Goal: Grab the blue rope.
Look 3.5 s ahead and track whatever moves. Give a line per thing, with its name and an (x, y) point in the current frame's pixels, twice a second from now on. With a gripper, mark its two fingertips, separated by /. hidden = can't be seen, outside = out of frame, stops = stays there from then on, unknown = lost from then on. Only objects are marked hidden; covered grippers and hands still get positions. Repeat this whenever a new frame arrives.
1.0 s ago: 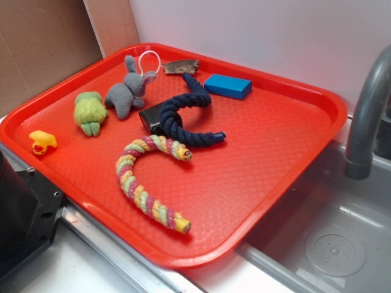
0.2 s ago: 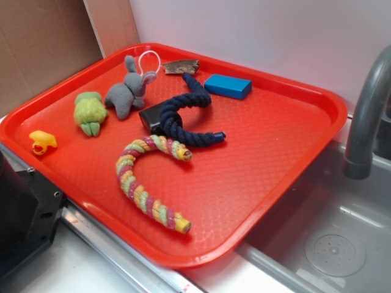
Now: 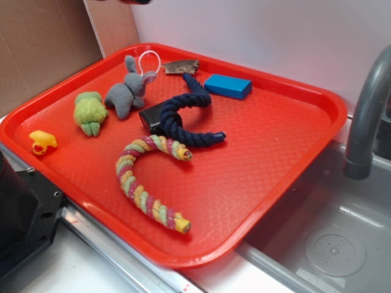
dark blue rope: (188, 114) (188, 114) (188, 114) (190, 105) (160, 82) (131, 58) (74, 37) (23, 20)
gray plush bunny: (129, 90) (129, 90) (129, 90) (134, 87) (140, 85) (145, 84) stops
black box: (159, 120) (159, 120) (159, 120) (162, 106) (159, 111) (155, 117) stops
robot gripper: (100, 0)/(137, 2) (132, 45)/(181, 47) (151, 82)/(195, 91) (167, 92)/(206, 103) (134, 63)/(165, 72) (101, 33)/(124, 42) outside outside

